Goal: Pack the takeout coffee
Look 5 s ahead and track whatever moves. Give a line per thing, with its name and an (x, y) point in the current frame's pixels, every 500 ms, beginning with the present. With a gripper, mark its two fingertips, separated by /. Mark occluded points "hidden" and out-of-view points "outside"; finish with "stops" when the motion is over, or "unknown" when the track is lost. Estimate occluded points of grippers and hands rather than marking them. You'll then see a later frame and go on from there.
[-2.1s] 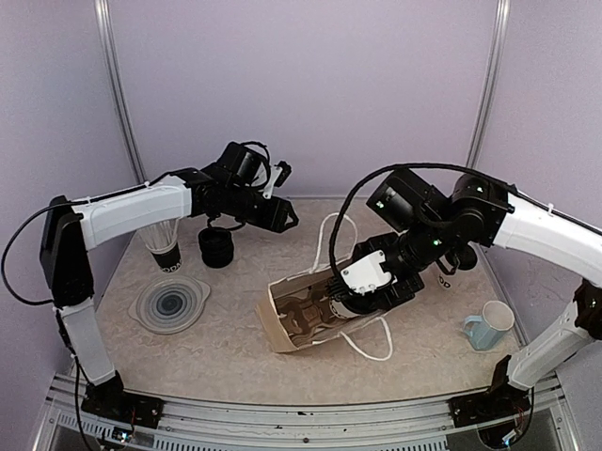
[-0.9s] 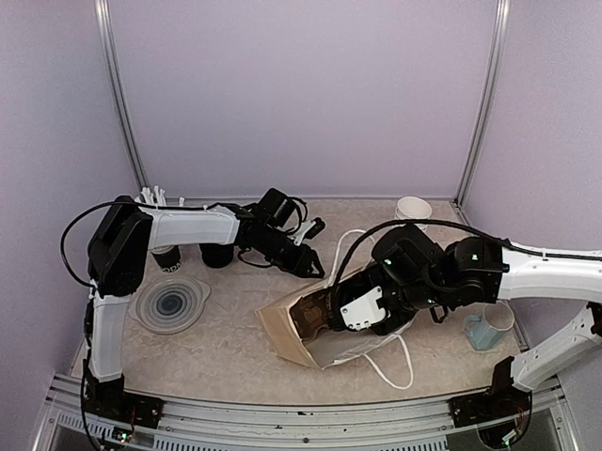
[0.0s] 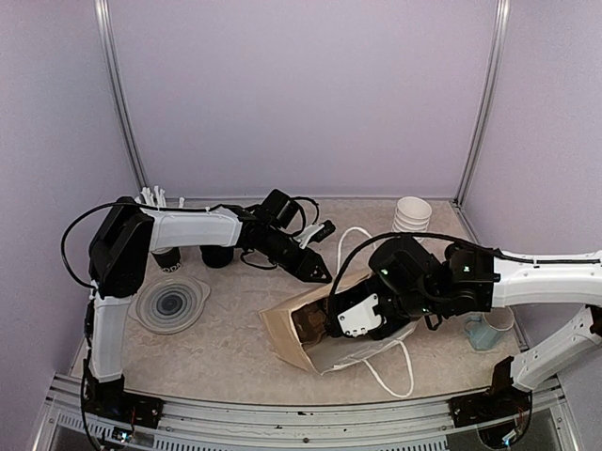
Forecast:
brown paper bag: (335, 320) (336, 322) (336, 322) (338, 322) (345, 329) (339, 326) (340, 323) (342, 316) (345, 308) (348, 287) (345, 298)
white coffee cup with black lid: hidden hidden hidden hidden (356, 335) hidden hidden (358, 319) (359, 314) (368, 295) hidden
cardboard cup carrier: (325, 315) (327, 318) (328, 318) (329, 324) (336, 341) hidden hidden (337, 332) (338, 327) hidden hidden
robot's left gripper: (322, 277)/(330, 281) (326, 277)/(334, 281) (332, 278)/(339, 282) (339, 281)/(346, 286) (348, 306)/(355, 312) (312, 258)/(325, 261) (291, 211)/(308, 214) (298, 198)/(314, 205) (333, 231)/(334, 232) (323, 204)/(324, 204) (328, 204)/(329, 204)
robot's right gripper: (360, 322)/(348, 291) (357, 324)/(346, 293) (358, 323)/(346, 292) (360, 322)/(347, 291) (370, 340)/(353, 311) (363, 336)/(349, 309) (364, 335)/(350, 307) (368, 332)/(349, 298) (368, 326)/(349, 291) (370, 306)/(351, 269) (362, 277)/(344, 235)

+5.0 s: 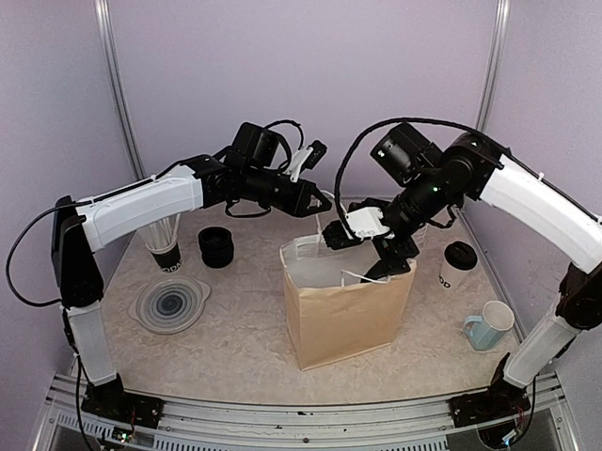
brown paper bag: (346, 299) (335, 277) (334, 274) (333, 270) (332, 269) (332, 269) (332, 269) (332, 269) (332, 269) (332, 269) (362, 273)
white coffee cup with black lid: (456, 266) (456, 266) (456, 266) (456, 266) (458, 268) (444, 272) (413, 296) (360, 343) (321, 361) (315, 358) (315, 361)
robot's left gripper: (328, 207)/(329, 207) (318, 182)/(319, 183) (322, 176)/(325, 178) (308, 180)/(332, 193) (287, 155)/(314, 168) (285, 156)/(312, 169) (225, 146)/(262, 147) (213, 133)/(249, 131) (205, 143)/(236, 146) (226, 204)/(253, 225) (279, 296)/(295, 335)
robot's right gripper: (363, 281)/(344, 240) (397, 209)/(393, 164) (463, 223)/(476, 197) (464, 253)/(476, 233) (460, 262)/(470, 247) (459, 263)/(468, 250) (425, 293)/(422, 269) (384, 349)/(364, 322) (326, 363)/(308, 336) (337, 358)/(304, 315) (376, 245)/(355, 192)

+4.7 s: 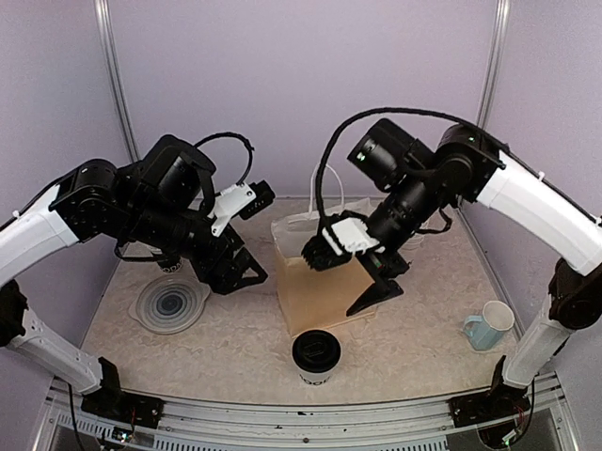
brown paper bag: (332, 269) (382, 275) (391, 268) (388, 263) stops
white coffee cup with black lid: (316, 357) (315, 363) (307, 358) (304, 355) (304, 355) (304, 355) (304, 354) (304, 351) (305, 352) (304, 348) (292, 323)
robot's left gripper: (242, 247)/(265, 278) (299, 323)/(314, 362) (308, 328)/(323, 366) (299, 333)/(314, 370) (295, 328)/(311, 362) (295, 327)/(310, 358) (294, 326)/(310, 359) (296, 327)/(311, 358) (298, 329)/(312, 359) (296, 326)/(310, 355) (277, 303)/(295, 329)
robot's right gripper: (349, 313)/(314, 262) (382, 241)/(366, 191) (372, 257)/(358, 211) (386, 307)/(367, 269) (402, 322)/(380, 287) (402, 325)/(386, 297) (402, 326)/(386, 296) (403, 328)/(386, 298) (403, 327)/(386, 296) (404, 322)/(385, 290) (425, 259)/(397, 212)

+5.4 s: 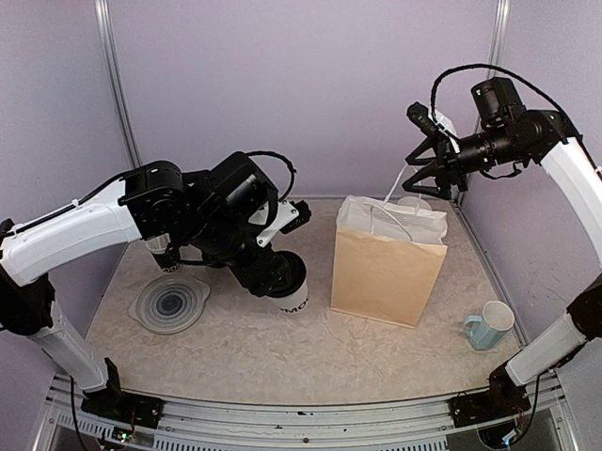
brown paper bag: (388, 262) (388, 262) (387, 264) (383, 272) (381, 277) (378, 282) (375, 285) (367, 280) (364, 287) (362, 290) (365, 311)
white coffee cup with black lid: hidden hidden hidden hidden hidden hidden (389, 299) (384, 296) (381, 301) (382, 302) (385, 315)
white coffee cup with black lid: (287, 282) (273, 245) (287, 209) (314, 187) (327, 203) (340, 219) (350, 235) (346, 250) (333, 268) (330, 275) hidden
robot's left gripper: (266, 259)/(288, 284) (250, 225)/(273, 248) (257, 186)/(281, 209) (283, 166)/(308, 194) (323, 203)/(344, 236) (330, 213)/(351, 247) (324, 216)/(346, 254) (327, 227)/(348, 265) (319, 246)/(336, 283) (320, 255)/(336, 292) (319, 281)/(334, 318)
robot's right gripper: (405, 186)/(409, 162) (410, 216)/(417, 198) (408, 219)/(410, 214) (397, 228)/(397, 228) (385, 236)/(385, 235) (389, 237)/(389, 237) (386, 233)/(386, 233) (383, 232)/(383, 232) (381, 236)/(381, 235) (378, 240)/(378, 238) (397, 254)/(387, 228)

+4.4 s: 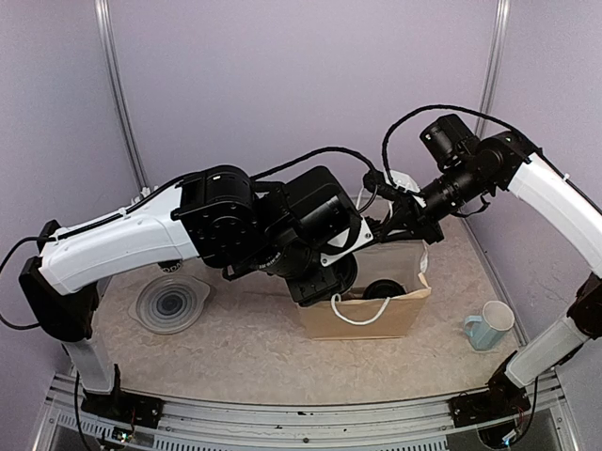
brown paper bag: (362, 288) (364, 308) (367, 329) (362, 334) (356, 340) (352, 347) (349, 349) (347, 353) (347, 346) (346, 339) (345, 328)
white coffee cup with black lid: (382, 301) (385, 313) (388, 326) (385, 332) (383, 337) (382, 344) (376, 348) (373, 352) (371, 350) (370, 348) (368, 342)
cardboard cup carrier: (359, 311) (361, 319) (363, 327) hidden hidden hidden (352, 343) (349, 347) (348, 345) (347, 343) hidden
robot's left gripper: (319, 252)/(335, 288) (320, 273)/(335, 309) (316, 307)/(330, 347) (305, 324)/(316, 363) (313, 319)/(323, 358) (322, 315)/(330, 354) (320, 319)/(326, 356) (315, 323)/(320, 360) (313, 323)/(318, 359) stops
robot's right gripper: (379, 240)/(378, 237) (390, 257)/(382, 233) (398, 214)/(393, 192) (363, 251)/(364, 238) (351, 280)/(354, 271) (341, 297)/(342, 287) (336, 305)/(335, 296) (334, 308)/(333, 299) (331, 311)/(329, 301) (337, 289)/(335, 275) (358, 269)/(357, 254)

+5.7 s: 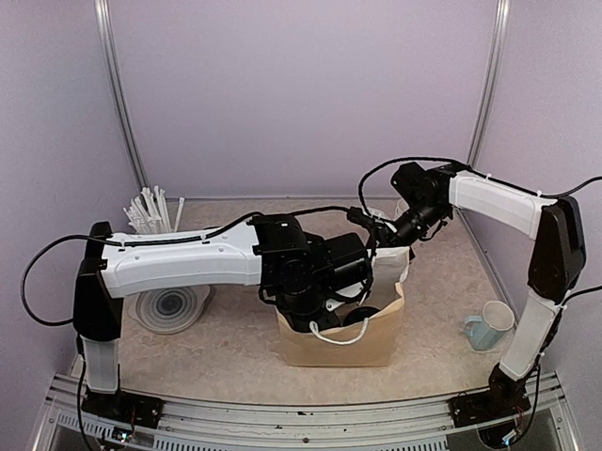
brown paper bag: (341, 311) (344, 319) (341, 318) (338, 315) (338, 315) (338, 315) (338, 315) (335, 313) (333, 311) (330, 283) (332, 281)
white coffee cup with black lid: hidden hidden (313, 339) hidden hidden hidden hidden hidden (310, 323) hidden hidden
robot's left gripper: (309, 314)/(324, 343) (314, 306)/(333, 343) (313, 283)/(336, 322) (310, 261)/(335, 294) (309, 261)/(335, 293) (309, 261)/(335, 292) (310, 261)/(335, 292) (304, 272)/(327, 304) (304, 255)/(328, 289) (283, 202)/(317, 230) (236, 185)/(273, 198)
robot's right gripper: (366, 274)/(364, 259) (368, 272)/(365, 258) (368, 272)/(366, 257) (377, 249)/(375, 232) (405, 233)/(399, 215) (381, 256)/(375, 237) (362, 264)/(358, 254) (360, 251)/(360, 251) (364, 238)/(363, 238) (360, 228)/(360, 227) (364, 220)/(363, 201)

